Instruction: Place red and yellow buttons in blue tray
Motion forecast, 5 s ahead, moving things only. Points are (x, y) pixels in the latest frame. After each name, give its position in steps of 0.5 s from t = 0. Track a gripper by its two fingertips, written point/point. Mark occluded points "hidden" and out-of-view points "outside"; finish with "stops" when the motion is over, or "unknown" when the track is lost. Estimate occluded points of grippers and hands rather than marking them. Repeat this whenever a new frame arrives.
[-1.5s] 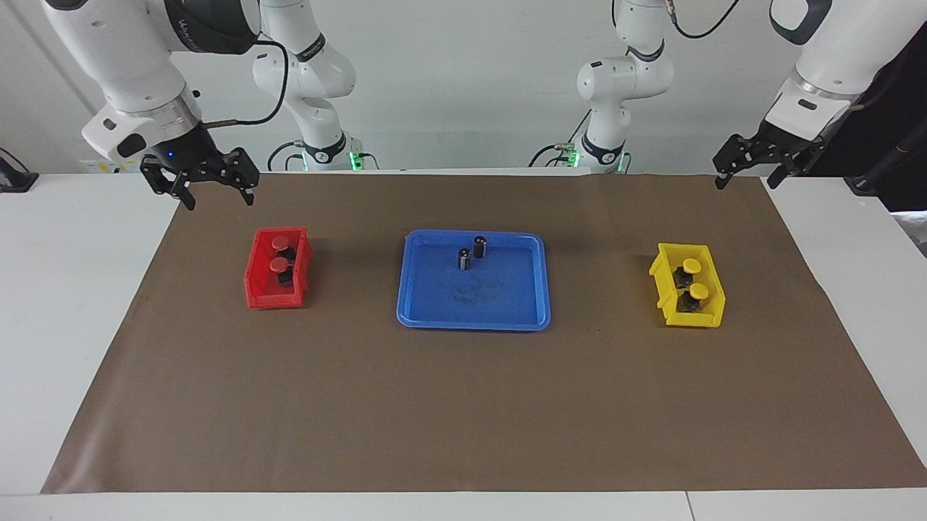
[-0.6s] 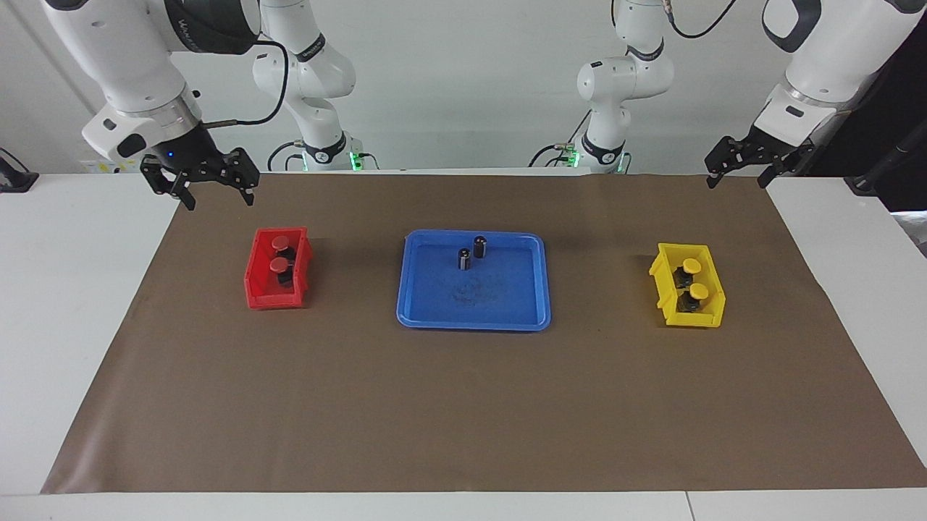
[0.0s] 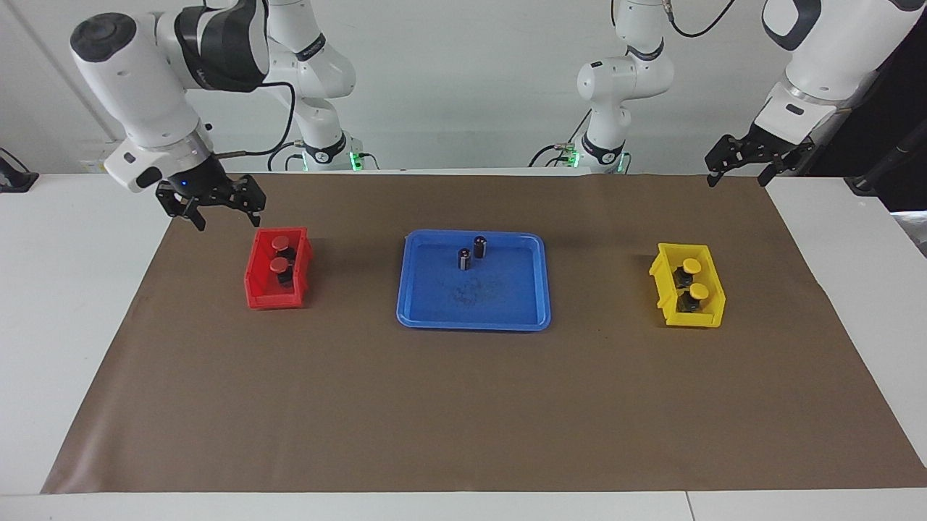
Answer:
red push button: (281, 271) (281, 271) (281, 271) (281, 271) (281, 271) (281, 271) (280, 269) (296, 264) (413, 279) (457, 289) (459, 292)
yellow push button: (687, 272) (687, 272) (687, 272) (687, 272) (687, 272) (687, 272) (687, 272) (687, 271) (701, 251) (647, 249) (578, 257)
robot's left gripper: (714, 183)/(762, 182) (714, 187)/(761, 187) (688, 228)/(730, 227) (678, 264)/(710, 263) (681, 268)/(709, 267) (673, 270)/(702, 268) (677, 272)/(699, 270) (680, 273)/(696, 271) (695, 252)/(712, 251) (641, 242)/(660, 240) (561, 257)/(578, 256)
robot's right gripper: (204, 226)/(255, 223) (236, 265)/(277, 262) (254, 271)/(285, 267) (258, 273)/(287, 269) (262, 272)/(289, 268) (266, 272)/(288, 269) (266, 270)/(285, 268) (282, 263)/(303, 260) (420, 276)/(440, 277) (451, 289)/(469, 290) (446, 292)/(464, 293)

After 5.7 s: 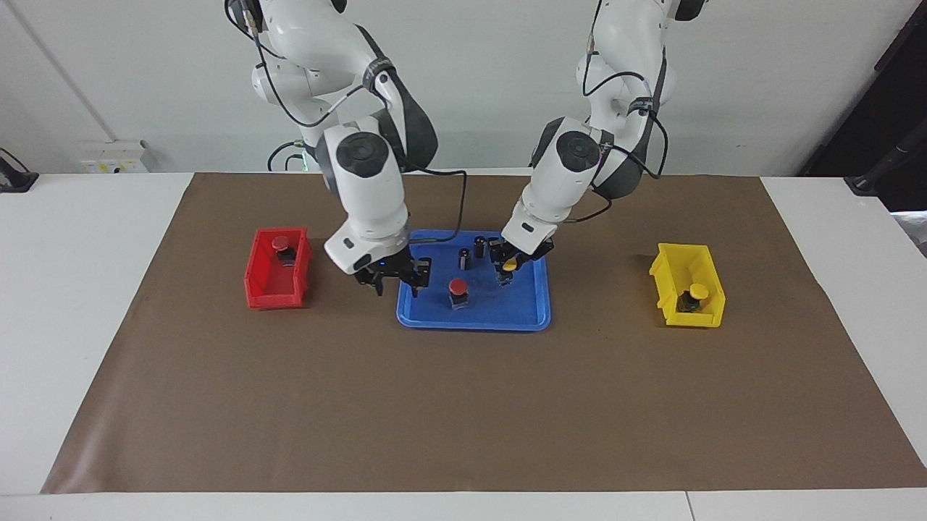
red push button: (284, 250) hidden (284, 250) (284, 250) (284, 250) (284, 250) (284, 250) (283, 252) (301, 260) (327, 270) (407, 292)
yellow push button: (507, 271) (489, 286) stops
yellow push button: (692, 298) (692, 298) (692, 298) (692, 298) (692, 298) (692, 298) (692, 298) (692, 298) (694, 299) (696, 297) (690, 277)
robot's left gripper: (498, 269)/(514, 268) (479, 286)/(495, 285) (483, 290)/(500, 289) (479, 289)/(505, 288) (519, 268)/(557, 265) (648, 270)/(689, 268) (684, 280)/(715, 278) (684, 292)/(709, 289) (686, 296)/(706, 294) (690, 296)/(707, 294) (687, 271)/(705, 269)
robot's right gripper: (383, 293)/(416, 294) (293, 266)/(325, 264) (255, 251)/(284, 248) (264, 247)/(293, 242) (263, 249)/(291, 243) (265, 246)/(292, 240) (266, 245)/(288, 240) (269, 246)/(285, 243) (252, 244)/(271, 240) (320, 260)/(340, 258) (399, 283)/(418, 283)

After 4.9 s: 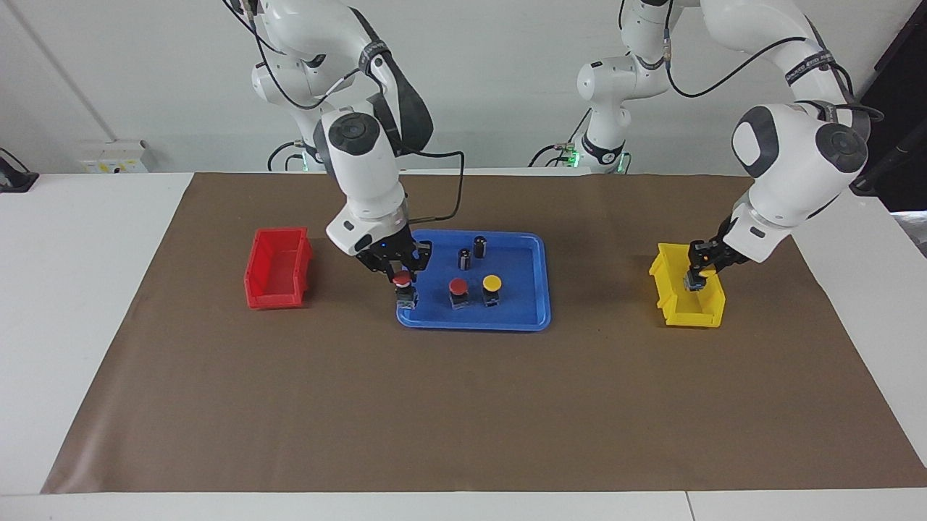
yellow push button: (701, 278) (609, 268) (550, 268) (531, 278) (523, 289) stops
robot's left gripper: (694, 272)/(712, 270) (591, 262)/(608, 258) (548, 264)/(565, 260) (516, 280)/(531, 277) (514, 287)/(530, 283) (514, 288)/(530, 285) (508, 291)/(529, 287) (516, 277)/(539, 272) (605, 231)/(646, 229) (694, 212)/(740, 212) (716, 200)/(763, 199)
robot's right gripper: (394, 281)/(413, 280) (406, 288)/(424, 288) (404, 282)/(422, 282) (399, 278)/(425, 278) (393, 281)/(426, 281) (326, 267)/(371, 271) (251, 241)/(300, 244) (220, 201)/(271, 202) stops

